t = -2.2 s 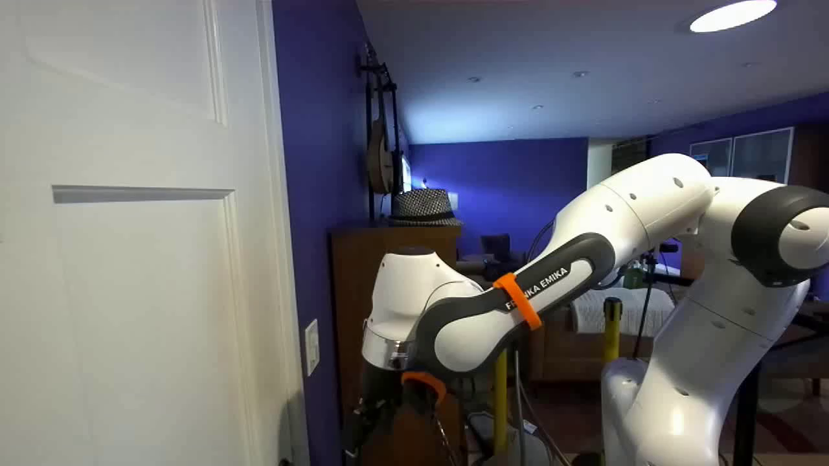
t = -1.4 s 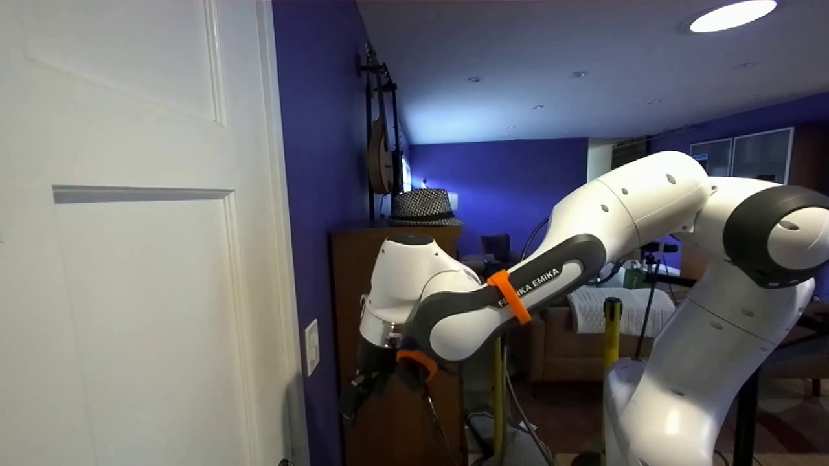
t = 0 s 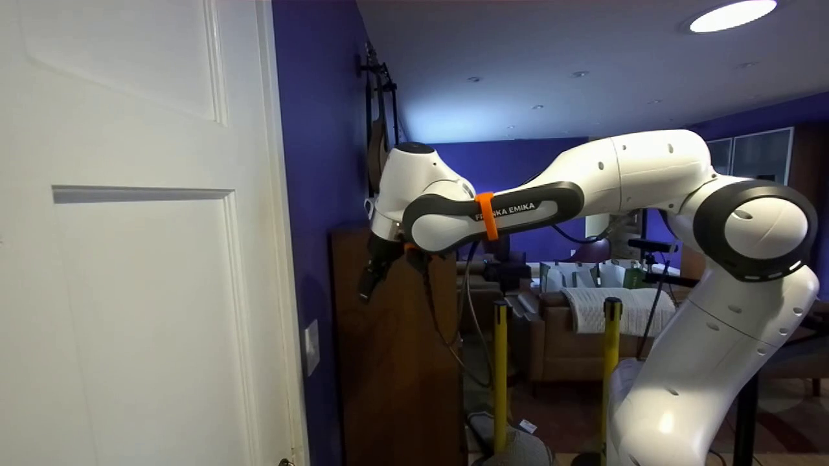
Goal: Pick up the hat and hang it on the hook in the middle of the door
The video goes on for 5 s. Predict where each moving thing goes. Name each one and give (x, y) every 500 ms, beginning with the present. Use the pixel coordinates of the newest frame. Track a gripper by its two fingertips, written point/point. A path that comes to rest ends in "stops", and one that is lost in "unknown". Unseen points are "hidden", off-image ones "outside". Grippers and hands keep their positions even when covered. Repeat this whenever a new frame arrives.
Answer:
gripper: (381, 278)/(365, 300) (387, 233)/(380, 254) (382, 221)/(382, 242) (385, 211)/(380, 231) (399, 178)/(385, 194) (415, 175)/(398, 190) (414, 175)/(398, 191) (414, 178)/(398, 192) (423, 186)/(410, 200) (422, 195)/(414, 203) (422, 198)/(421, 199)

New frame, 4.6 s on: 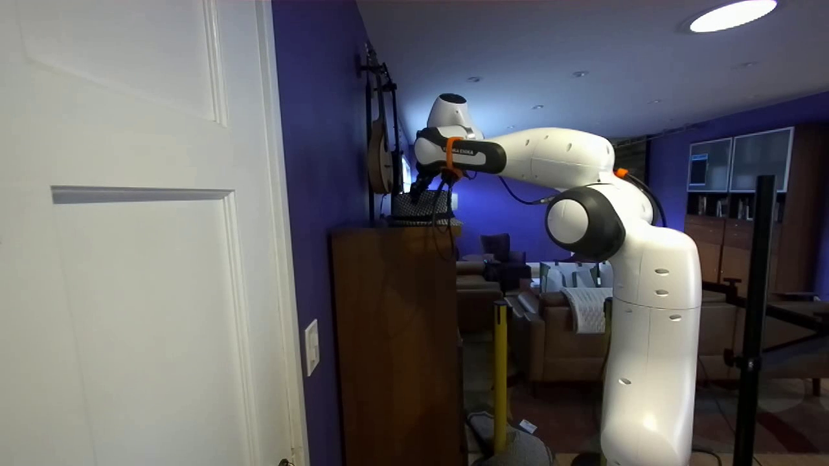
black and white checkered hat: (424, 208) (431, 210) (432, 207) (408, 200) (406, 199) (404, 198) (400, 197) (388, 213) (366, 245) (354, 264) (351, 269)
gripper: (421, 195)/(415, 202) (424, 199)/(424, 199) (427, 193)/(426, 194) (406, 183)/(405, 184) (404, 183)/(403, 183) (403, 183)/(402, 184) (391, 173)/(391, 174) (380, 191)/(379, 192) (359, 223)/(358, 224) (346, 244)/(345, 245) (346, 245)/(344, 245)

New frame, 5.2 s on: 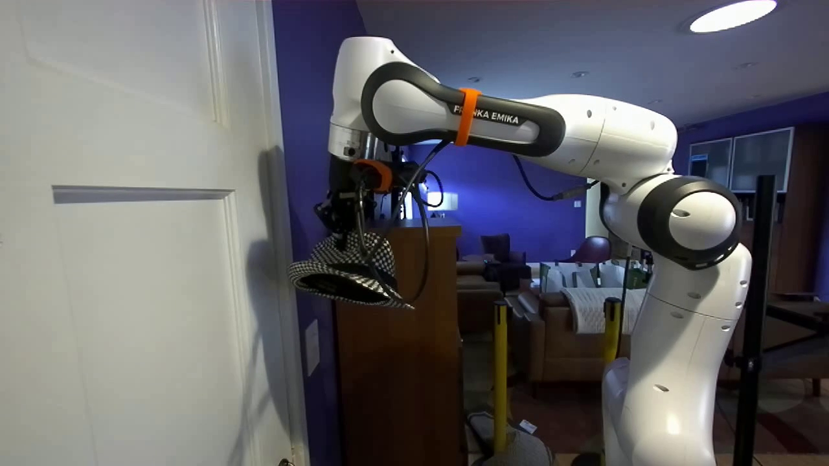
black and white checkered hat: (351, 269) (321, 296) (278, 346) (259, 377) (259, 393) (230, 436) (196, 464) (162, 465) (157, 465) hidden hidden
gripper: (344, 246)/(342, 247) (321, 259)/(319, 260) (284, 293)/(281, 293) (268, 316)/(265, 317) (268, 329)/(265, 329) (244, 385)/(241, 385) (198, 436)/(193, 436) outside outside outside outside

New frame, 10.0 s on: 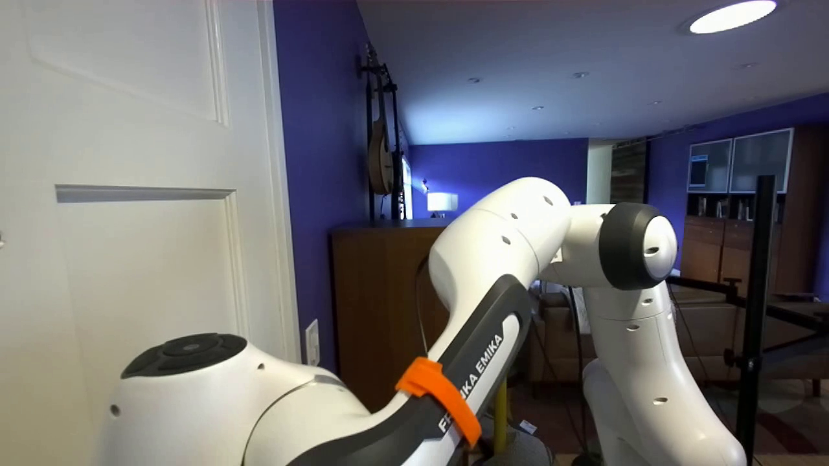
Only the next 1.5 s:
gripper: outside outside (313, 465)/outside (327, 396)/(294, 455)

